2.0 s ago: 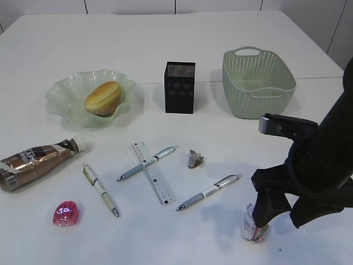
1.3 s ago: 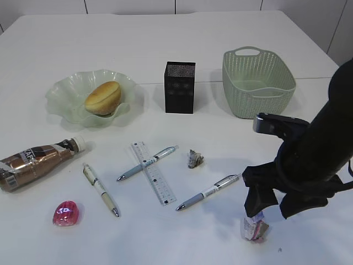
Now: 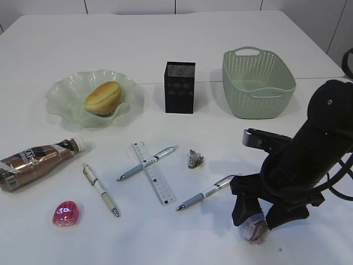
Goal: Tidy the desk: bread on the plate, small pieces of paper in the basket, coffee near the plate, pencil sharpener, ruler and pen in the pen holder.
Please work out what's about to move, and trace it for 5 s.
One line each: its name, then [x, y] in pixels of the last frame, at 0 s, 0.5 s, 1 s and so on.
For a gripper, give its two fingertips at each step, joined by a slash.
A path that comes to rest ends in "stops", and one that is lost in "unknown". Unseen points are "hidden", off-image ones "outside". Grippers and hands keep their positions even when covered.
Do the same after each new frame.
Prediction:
crumpled white and pink paper: [255, 224] [258, 225] [258, 221] [247, 187] [236, 121] [243, 67] [252, 51] [258, 58] [253, 75] [245, 90] [245, 88]
robot's right gripper: [235, 224]/[266, 228] [245, 227]/[262, 228] [254, 230]/[259, 230] [244, 207]/[249, 207] [229, 103]/[233, 103] [240, 42]/[244, 41] [254, 44]/[258, 43] [254, 60]/[257, 60] [252, 63]/[258, 63] [246, 60]/[267, 59] [255, 60]/[279, 59]

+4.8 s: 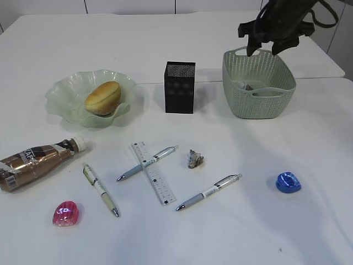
robot's right gripper: [250, 53]/[273, 52] [251, 61]/[274, 61] [231, 56]/[253, 58] [204, 107]/[226, 105] [192, 130]/[214, 126] [186, 151]/[207, 148] [183, 154]/[203, 152] [184, 156]/[204, 153] [185, 159]/[204, 156] [187, 163]/[203, 160] [193, 163]/[198, 162]

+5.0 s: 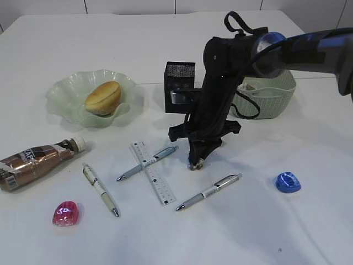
small crumpled grey paper: [196, 162] [193, 148] [198, 107] [242, 63] [263, 49] [257, 70] [261, 72] hidden hidden hidden hidden
robot's right gripper: [193, 163]/[198, 162] [190, 148]/[194, 147] [191, 100]/[196, 99] [235, 40]/[240, 39] [261, 43]/[266, 43] [254, 73]/[259, 73] [260, 68]/[270, 68] [259, 68]/[278, 67] [264, 58]/[284, 58] [279, 10]/[302, 11] [289, 25]/[313, 27]

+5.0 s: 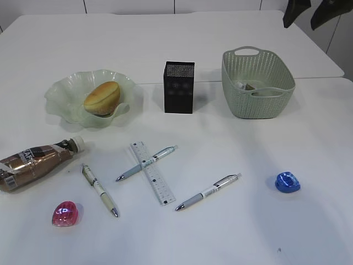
brown coffee bottle with white cap: [39, 163] [39, 163] [39, 163] [39, 163] [39, 163] [39, 163] [38, 163] [37, 160] [36, 158] [36, 157] [32, 129]
robot's left gripper: outside outside [4, 126]/[15, 137] [11, 112]/[26, 127] [20, 124]/[39, 145] [33, 143]/[50, 163] [36, 151]/[51, 170] [27, 150]/[43, 168] [30, 154]/[41, 166] [30, 162]/[41, 173] [28, 139]/[43, 147]
robot's right gripper: [287, 22]/[312, 24] [294, 24]/[320, 26] stops

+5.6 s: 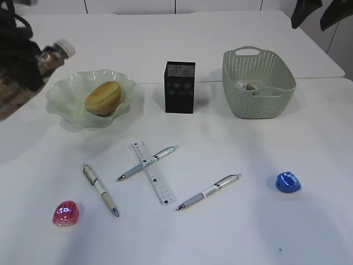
brown coffee bottle with white cap: [28, 81] [3, 25] hidden [4, 98] [21, 99] [36, 130] [45, 121] stops
robot's left gripper: [13, 78]/[33, 83] outside/[9, 24] outside outside/[1, 73] [24, 109]/[42, 105] [37, 138]/[54, 133] [48, 124]/[65, 120] [48, 125]/[65, 121] [48, 124]/[67, 121] [47, 125]/[67, 123] [44, 127]/[66, 125]
robot's right gripper: [295, 24]/[321, 26] [296, 24]/[322, 25] [297, 24]/[323, 25] [297, 24]/[323, 25] [297, 24]/[323, 25] [296, 25]/[322, 26] [302, 26]/[328, 26] stops

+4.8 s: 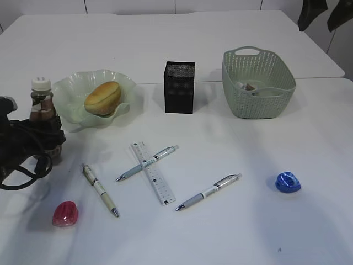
robot's left gripper: [46, 126]/[67, 124] [44, 127]/[66, 125] [43, 127]/[65, 125] [44, 123]/[70, 121] [40, 139]/[68, 137] [38, 129]/[66, 128] [31, 116]/[60, 116] [20, 105]/[52, 107] [0, 91]/[34, 95] outside/[3, 85] outside
robot's right gripper: [303, 26]/[329, 26] [304, 26]/[331, 26] [305, 26]/[331, 26] [305, 26]/[331, 26] [305, 26]/[331, 26] [305, 26]/[331, 26] [305, 26]/[331, 26] [305, 26]/[331, 25] [305, 26]/[331, 25] [303, 26]/[329, 25] [305, 10]/[331, 11]

